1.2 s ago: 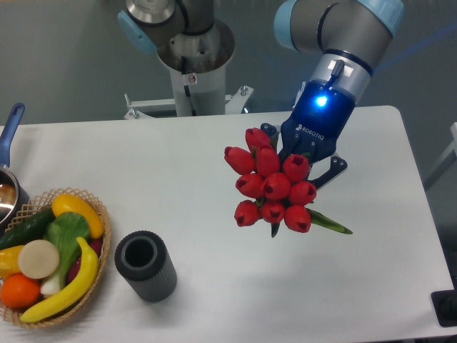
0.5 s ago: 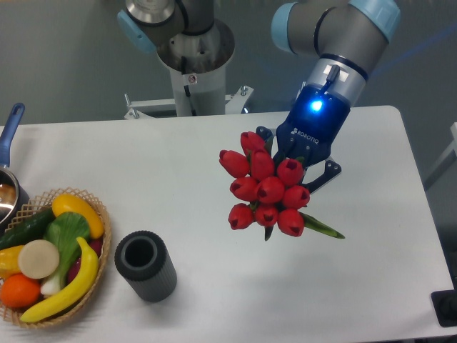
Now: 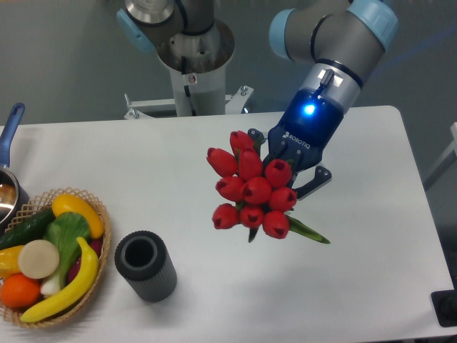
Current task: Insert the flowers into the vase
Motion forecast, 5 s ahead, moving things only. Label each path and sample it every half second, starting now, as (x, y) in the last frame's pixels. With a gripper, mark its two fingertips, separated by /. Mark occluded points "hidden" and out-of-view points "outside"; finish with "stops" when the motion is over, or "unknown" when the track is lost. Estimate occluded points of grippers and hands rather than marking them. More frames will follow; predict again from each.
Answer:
red tulip bouquet: (253, 187) (212, 168) (149, 163) (103, 173) (91, 193) (99, 211) (115, 226) (131, 242) (131, 246) (130, 250) (128, 251)
gripper: (268, 216)/(247, 203) (221, 204)/(202, 186) (149, 201)/(135, 180) (103, 207)/(92, 185) (93, 224)/(83, 201) (103, 241)/(93, 219) (117, 261)/(107, 239) (134, 262)/(124, 241) (135, 265)/(125, 245) (134, 270)/(123, 247) (144, 278)/(124, 237)

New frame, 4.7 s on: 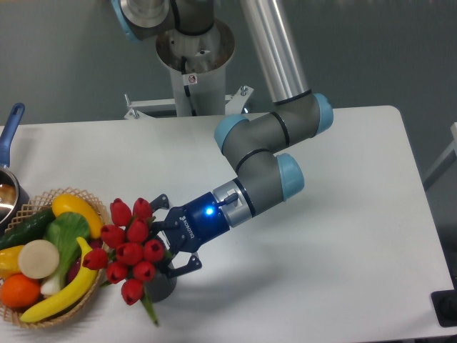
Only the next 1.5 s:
gripper: (138, 274)/(123, 242) (149, 281)/(127, 237) (158, 275)/(134, 234) (183, 259)/(156, 224)

